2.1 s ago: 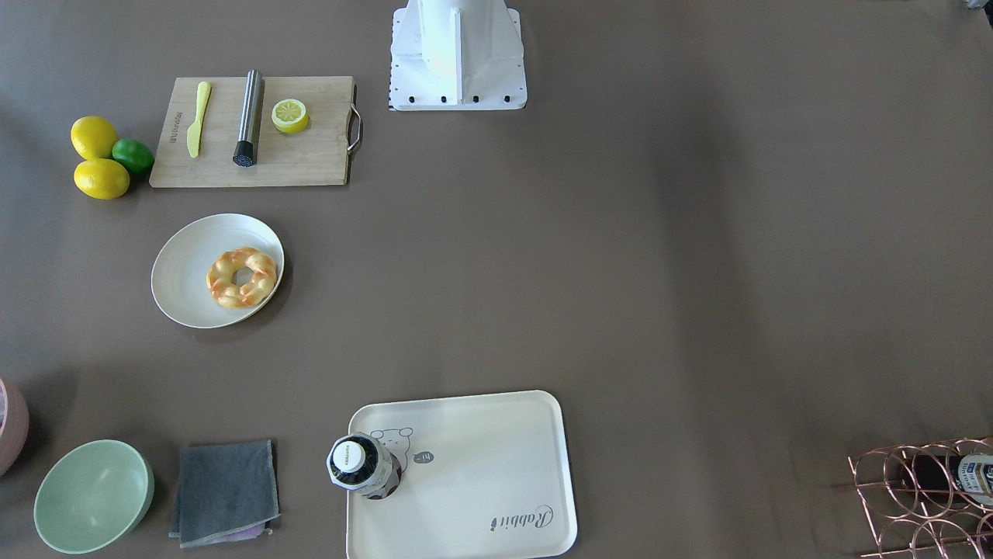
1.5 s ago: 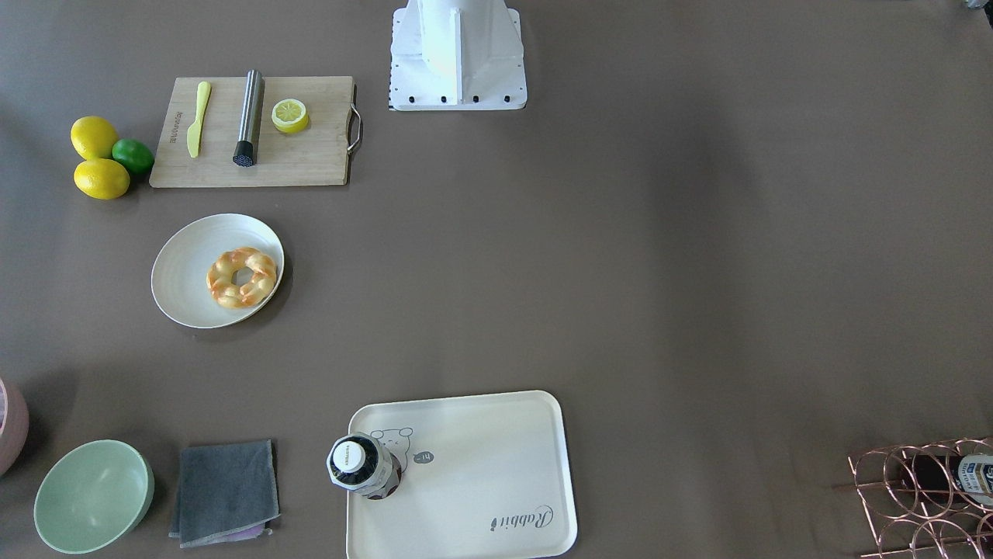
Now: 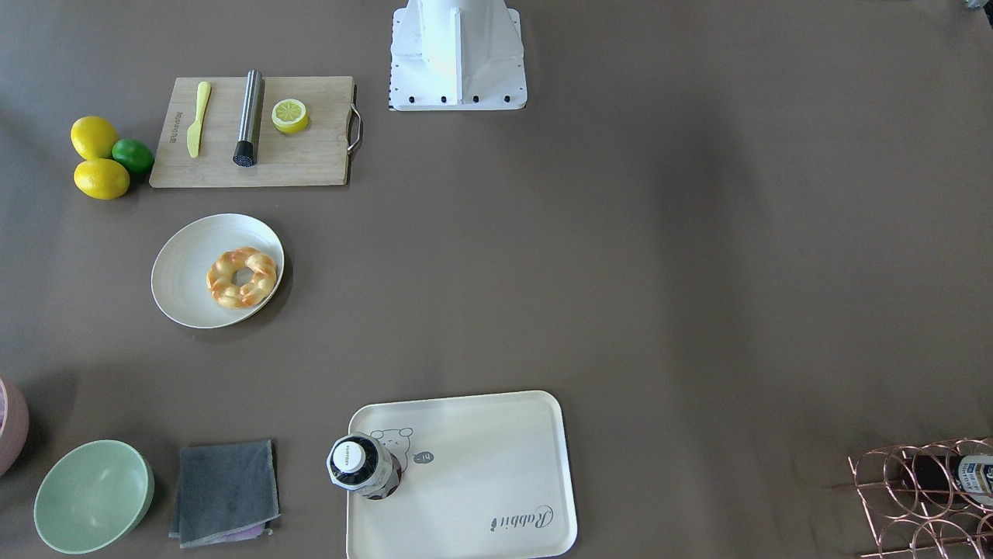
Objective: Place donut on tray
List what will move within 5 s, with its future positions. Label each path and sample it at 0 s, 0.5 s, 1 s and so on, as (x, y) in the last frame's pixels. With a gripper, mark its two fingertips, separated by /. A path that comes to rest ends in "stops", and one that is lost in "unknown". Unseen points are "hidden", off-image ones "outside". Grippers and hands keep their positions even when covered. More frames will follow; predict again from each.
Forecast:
robot's right gripper: outside outside outside outside outside outside outside (86, 245)/(26, 253) (160, 247)/(105, 256) (181, 250)/(127, 260) (186, 259)/(140, 267)

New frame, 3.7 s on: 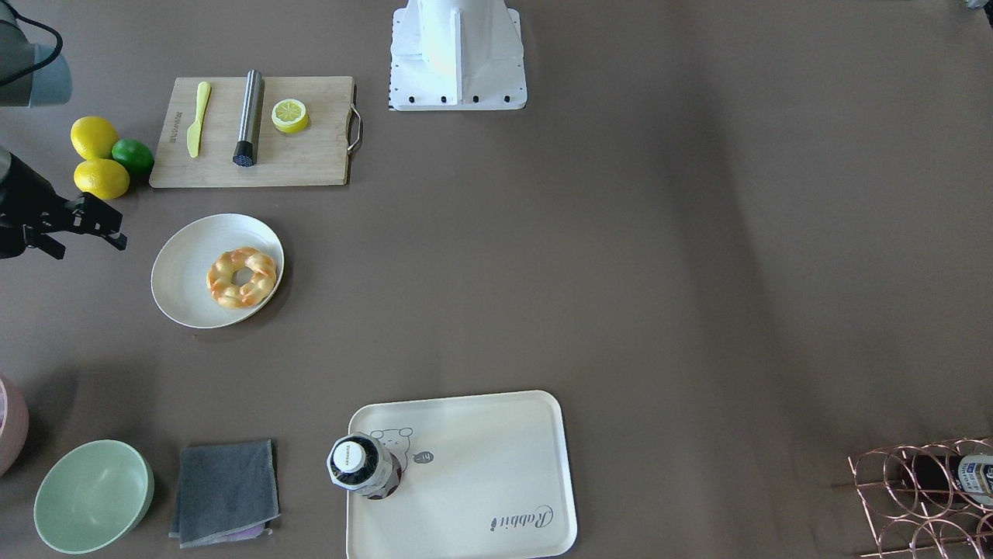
white plate: (217, 270) (217, 270) (217, 270) (217, 270) (209, 264) (202, 259) (207, 254) (271, 250) (335, 246) (389, 238) (433, 228)
golden braided donut: (242, 278) (242, 278) (242, 278) (241, 277) (234, 269) (226, 260) (232, 253) (295, 250) (359, 247) (411, 240) (454, 230)
robot's left gripper: outside outside outside outside outside outside outside outside (902, 241)/(850, 234) (735, 227)/(680, 215) (633, 223)/(574, 214)
robot's right gripper: (128, 246)/(71, 254) (170, 249)/(115, 258) (185, 254)/(132, 263) (182, 262)/(148, 268) (167, 263)/(163, 264) (144, 257)/(142, 257) (135, 260)/(133, 261) (178, 258)/(176, 259) (263, 246)/(261, 246) (336, 235)/(334, 235) (377, 222)/(374, 222)

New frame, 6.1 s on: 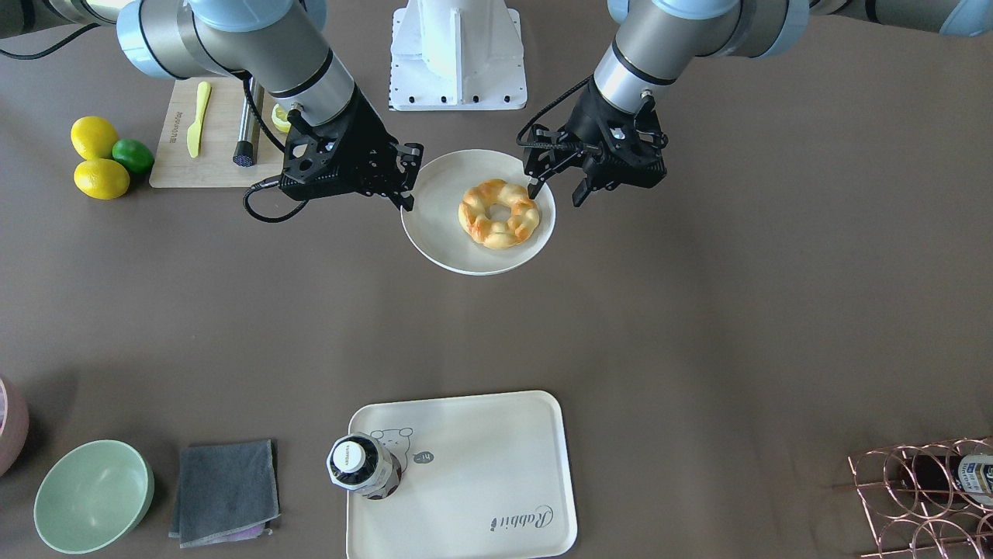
white plate: (478, 213) (479, 210) (481, 207) (480, 203) (480, 200) (484, 206) (499, 213) (557, 216) (566, 260) (567, 310) (568, 361)
golden braided donut: (498, 213) (499, 211) (499, 208) (498, 205) (497, 201) (500, 204) (514, 209) (570, 212) (576, 253) (574, 299) (573, 346)
robot's left gripper: (574, 208)/(527, 199) (551, 202)/(541, 200) (553, 204)/(539, 201) (552, 204)/(541, 202) (548, 202)/(545, 201) (548, 202)/(546, 202) (563, 215)/(560, 215) (615, 216)/(613, 216) (698, 225)/(696, 225) (670, 268)/(668, 269) (627, 318)/(625, 319)
robot's right gripper: (410, 208)/(407, 208) (411, 206)/(408, 206) (412, 203)/(410, 203) (411, 203)/(409, 203) (412, 203)/(409, 203) (443, 192)/(406, 197) (443, 182)/(386, 189) (351, 210)/(297, 209) (191, 246)/(138, 243) (64, 254)/outside outside

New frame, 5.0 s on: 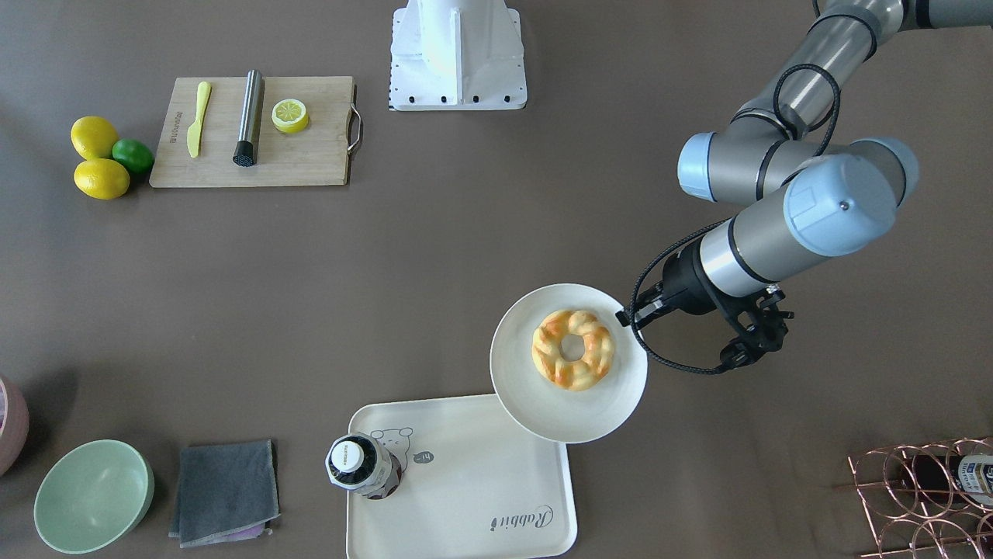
white plate: (568, 363) (529, 402) (490, 441) (489, 456) (494, 469) (498, 481) stops
golden braided donut: (573, 348) (533, 386) (493, 424) (491, 439) (494, 452) (496, 464) stops
robot's left gripper: (624, 321)/(622, 322) (550, 359)/(549, 360) (523, 386)/(522, 387) (540, 414)/(539, 416) (531, 423)/(530, 425) (541, 415)/(520, 435) (583, 402)/(538, 424) (695, 408)/(643, 416) (873, 354)/(813, 356) outside/(969, 271) outside

